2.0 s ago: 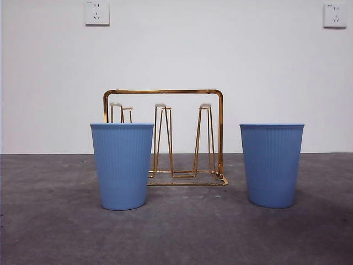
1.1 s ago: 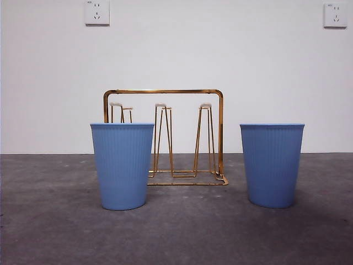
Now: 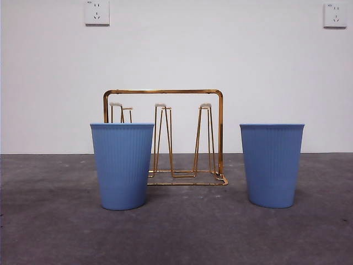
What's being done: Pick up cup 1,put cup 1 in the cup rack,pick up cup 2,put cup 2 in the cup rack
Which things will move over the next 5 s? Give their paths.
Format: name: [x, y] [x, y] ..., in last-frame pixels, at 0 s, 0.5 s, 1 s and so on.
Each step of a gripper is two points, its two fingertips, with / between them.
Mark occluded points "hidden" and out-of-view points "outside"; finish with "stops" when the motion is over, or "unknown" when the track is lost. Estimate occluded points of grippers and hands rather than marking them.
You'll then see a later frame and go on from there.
blue ribbed cup: [272, 164] [272, 164] [272, 164] [272, 164] [272, 164] [272, 162] [258, 106] hidden hidden hidden hidden
right gripper: outside outside [313, 30]/[352, 49] [287, 84]/[337, 103] [268, 130]/[312, 143] [278, 150]/[298, 159] [273, 103]/[282, 108] outside outside outside outside

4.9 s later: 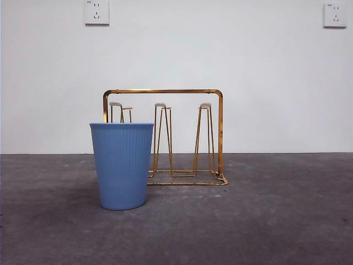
blue ribbed cup: hidden hidden hidden hidden hidden hidden hidden [209, 38] [206, 69] [203, 89] [206, 107]
left gripper: outside outside outside outside outside outside outside [195, 30]/[229, 19] [194, 63]/[227, 56] [191, 83]/[223, 79] [194, 100]/[226, 98]

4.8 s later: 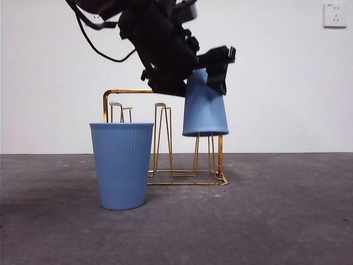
blue ribbed cup: [205, 104] [208, 113] [211, 122] [212, 133] [210, 133] [211, 133] [207, 133] stops
left gripper: [193, 97]/[225, 94] [196, 105]/[228, 104] [199, 114]/[231, 114] [201, 122]/[233, 124] [197, 122]/[231, 124] [191, 128]/[238, 129] [188, 120]/[233, 120] [186, 132]/[236, 131] [178, 61]/[232, 43] outside outside

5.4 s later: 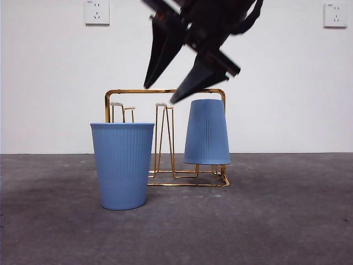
blue ribbed cup: [122, 165] [122, 165] [122, 160] [122, 154] [123, 87] hidden hidden hidden hidden hidden hidden
right gripper: [146, 88]/[172, 102] [136, 119]/[169, 133] [139, 133]/[161, 143] [147, 144]/[155, 149] [148, 86]/[152, 89] outside outside outside outside outside outside

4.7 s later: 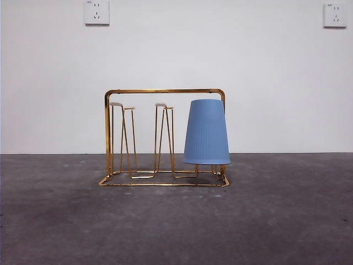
blue ribbed cup: hidden hidden hidden [109, 4] [106, 21] [109, 34] [118, 65] [114, 94] [114, 103] [119, 132] [122, 133]
left gripper: outside outside outside outside [92, 12]/[131, 12] [97, 29]/[134, 26] [106, 61]/[142, 60] [103, 90]/[139, 90] [101, 99]/[138, 98] [107, 125]/[142, 125] [110, 126]/[145, 124]

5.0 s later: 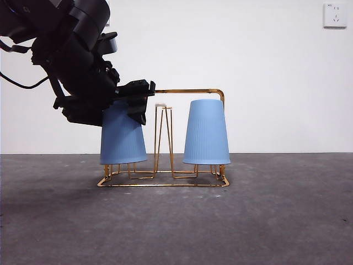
left gripper: [111, 126]/[145, 125] [100, 117]/[144, 112] [85, 68]/[132, 49] outside outside outside outside outside outside outside outside

